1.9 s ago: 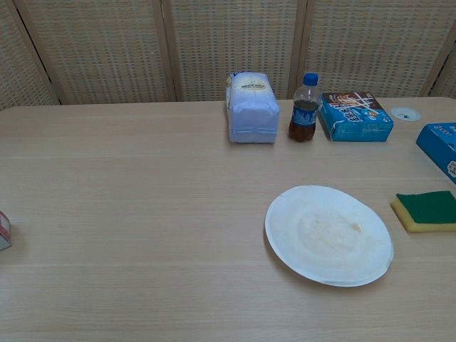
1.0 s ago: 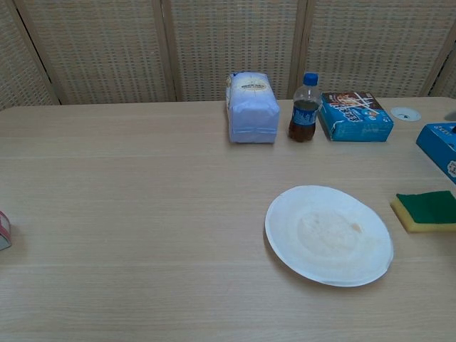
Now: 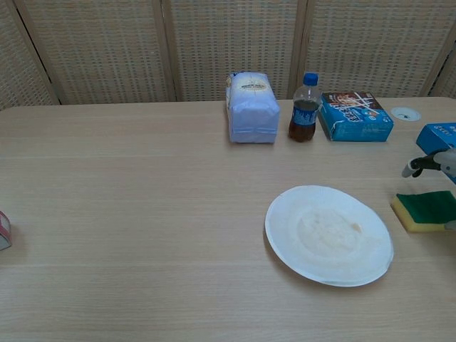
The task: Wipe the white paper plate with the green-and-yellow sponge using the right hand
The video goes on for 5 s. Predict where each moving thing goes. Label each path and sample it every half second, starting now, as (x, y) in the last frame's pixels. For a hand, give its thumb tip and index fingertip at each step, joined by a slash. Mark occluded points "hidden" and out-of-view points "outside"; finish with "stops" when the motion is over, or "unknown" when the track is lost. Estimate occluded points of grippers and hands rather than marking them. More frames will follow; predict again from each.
green-and-yellow sponge: (429, 211) (429, 211) (422, 186) (402, 173) (384, 183) (371, 202) (363, 209) (365, 210) (369, 212) (365, 199) (363, 197)
right robot hand: (445, 227)/(404, 175) (437, 232)/(408, 194) (422, 205)/(402, 174) (407, 185)/(381, 164) (392, 190)/(363, 176) (377, 208)/(352, 195) (368, 216)/(344, 203) (366, 221)/(344, 205) (369, 223)/(347, 207) (364, 211)/(342, 195) (359, 211)/(341, 194)

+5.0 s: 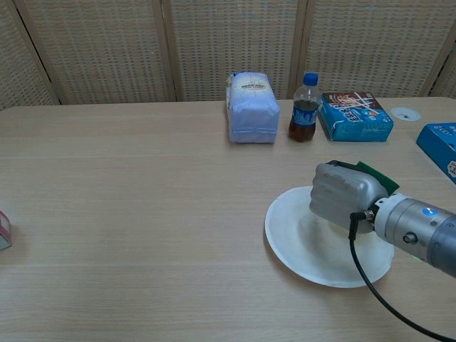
green-and-yellow sponge: (363, 197) (369, 204) (373, 206) (348, 187) (321, 194) (306, 204) (318, 209) (335, 222) (339, 224) (333, 208) (351, 167)
right robot hand: (359, 211)/(341, 194) (364, 220)/(347, 202) (367, 221)/(351, 204) (354, 199)/(327, 180) (311, 207)/(298, 169) (297, 214)/(289, 180) (311, 218)/(301, 185) (327, 230)/(316, 197) (331, 234)/(320, 201) (326, 221)/(315, 185) (346, 181)/(332, 149)

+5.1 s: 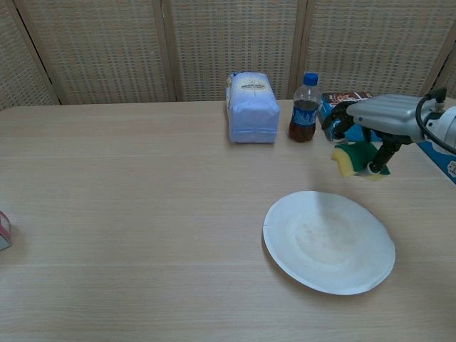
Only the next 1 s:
green-and-yellow sponge: (360, 160) (363, 171) (364, 174)
right robot hand: (355, 174)/(340, 143) (368, 177)/(334, 124) outside

